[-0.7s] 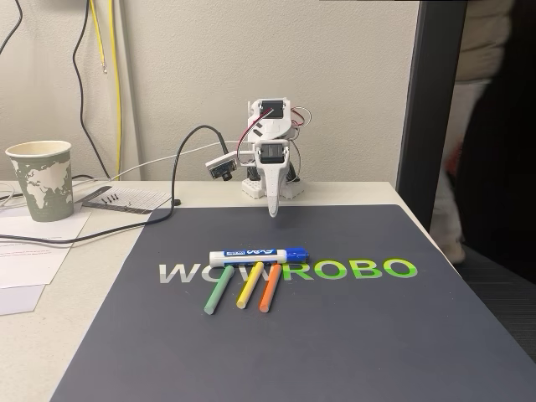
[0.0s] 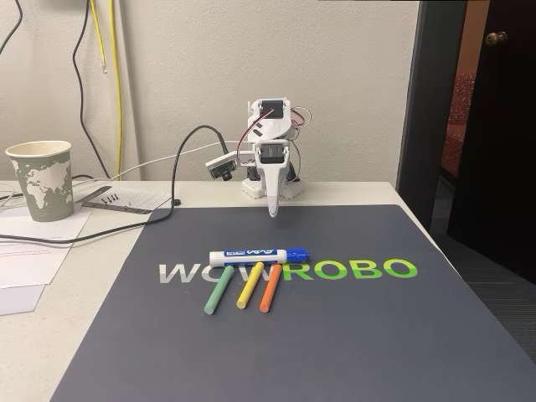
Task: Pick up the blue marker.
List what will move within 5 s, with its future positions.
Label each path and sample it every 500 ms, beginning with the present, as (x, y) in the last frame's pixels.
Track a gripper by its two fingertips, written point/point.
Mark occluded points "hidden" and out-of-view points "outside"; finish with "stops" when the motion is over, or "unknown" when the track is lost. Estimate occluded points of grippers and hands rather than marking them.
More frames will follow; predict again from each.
gripper: (274, 216)/(274, 216) (274, 216)/(274, 216) (274, 216)/(274, 216) (274, 216)/(274, 216) (273, 213)/(273, 213) (265, 202)/(265, 202) (257, 220)/(257, 220) (256, 232)/(256, 232) (257, 244)/(257, 247) (257, 253)/(255, 264) (261, 258)/(261, 271)

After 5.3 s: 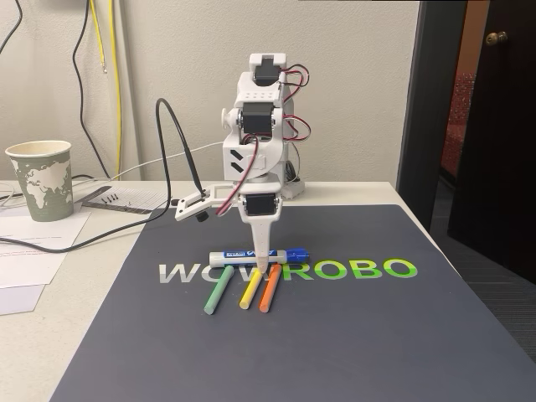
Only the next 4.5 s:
blue marker: (259, 257) (257, 255) (256, 253) (258, 242) (271, 197) (281, 156) (287, 150) (287, 156) (286, 158) (284, 161)
yellow chalk stick: (251, 286) (243, 284) stops
gripper: (260, 258)/(261, 272) (259, 259)/(259, 267) (259, 258)/(260, 263) (260, 251)/(260, 255) (277, 196)/(277, 196) (286, 151)/(286, 147) (292, 158)/(293, 154) (289, 167)/(289, 163) stops

